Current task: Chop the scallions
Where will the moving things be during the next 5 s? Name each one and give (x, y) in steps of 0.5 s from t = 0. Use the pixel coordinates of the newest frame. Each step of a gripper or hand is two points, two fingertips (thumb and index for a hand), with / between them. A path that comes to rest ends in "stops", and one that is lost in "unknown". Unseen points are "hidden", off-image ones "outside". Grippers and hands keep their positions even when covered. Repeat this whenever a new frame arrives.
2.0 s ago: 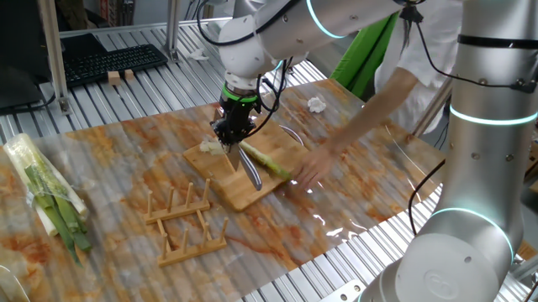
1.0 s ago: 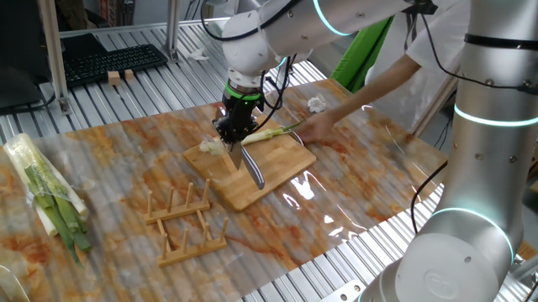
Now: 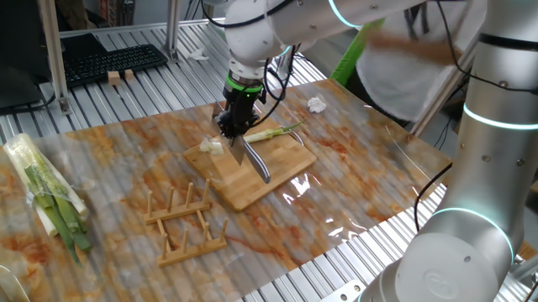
steel cleaver: (241, 147) (245, 148) (247, 148) (249, 141) (251, 136) (252, 135) (254, 133) stops
gripper: (230, 145)/(230, 145) (234, 147)/(234, 146) (235, 146)/(236, 146) (238, 142)/(239, 142) (241, 138)/(241, 137) (241, 137)/(241, 136) (242, 136)/(242, 136) (243, 133)/(243, 133) stops

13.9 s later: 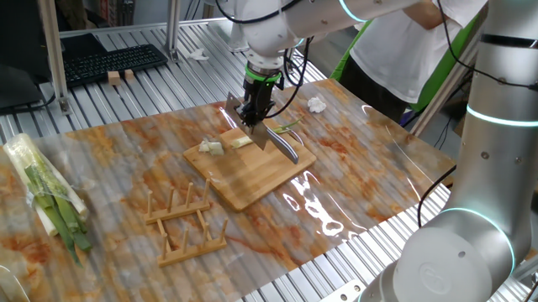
single scallion stalk: (263, 136) (262, 134) (261, 133) (260, 131) (259, 129) (259, 128) (258, 126) (257, 124) stops
gripper: (250, 133)/(250, 133) (244, 144)/(244, 143) (242, 142)/(242, 142) (241, 138)/(241, 138) (239, 132)/(240, 132) (238, 124)/(238, 123) (237, 119)/(237, 119) (237, 117)/(237, 117) (238, 124)/(238, 124) (244, 144)/(244, 144) (245, 140)/(245, 140)

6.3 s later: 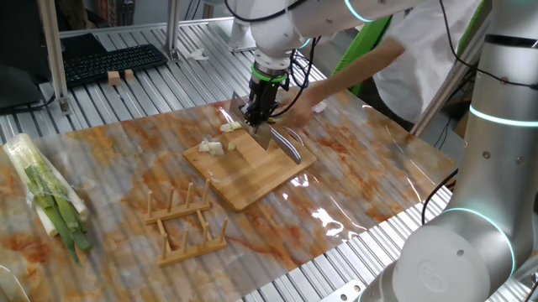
steel cleaver: (263, 130) (263, 130) (263, 129) (264, 129) (264, 129) (264, 129) (263, 129) (264, 129) (268, 130) (275, 133) (276, 136)
single scallion stalk: (254, 122) (258, 128) (268, 143) stops
human hand: (272, 117)/(274, 125) (289, 104)/(288, 112) (340, 70)/(335, 77) outside outside outside outside outside outside outside outside
gripper: (253, 132)/(253, 132) (253, 132)/(253, 132) (252, 132)/(252, 132) (253, 132)/(253, 132) (253, 132)/(253, 132) (253, 132)/(253, 132) (253, 132)/(253, 132) (253, 132)/(253, 132) (262, 134)/(262, 133) (266, 137)/(266, 137) (268, 142)/(268, 142)

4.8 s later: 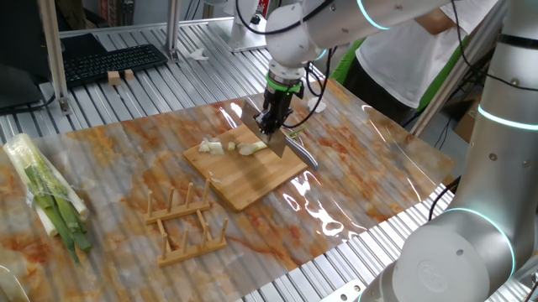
steel cleaver: (277, 136) (275, 135) (273, 134) (271, 133) (269, 132) (267, 131) (265, 130) (263, 129) (261, 128) (259, 127) (257, 126)
single scallion stalk: (268, 143) (267, 142) (266, 139) (264, 137) (263, 135) (262, 133) (260, 131) (259, 128) (258, 126) (257, 124) (255, 122)
gripper: (266, 140)/(267, 140) (268, 142)/(269, 142) (260, 153)/(261, 153) (259, 151)/(259, 151) (256, 147)/(256, 147) (251, 139)/(252, 139) (245, 130)/(245, 130) (240, 123)/(241, 123) stops

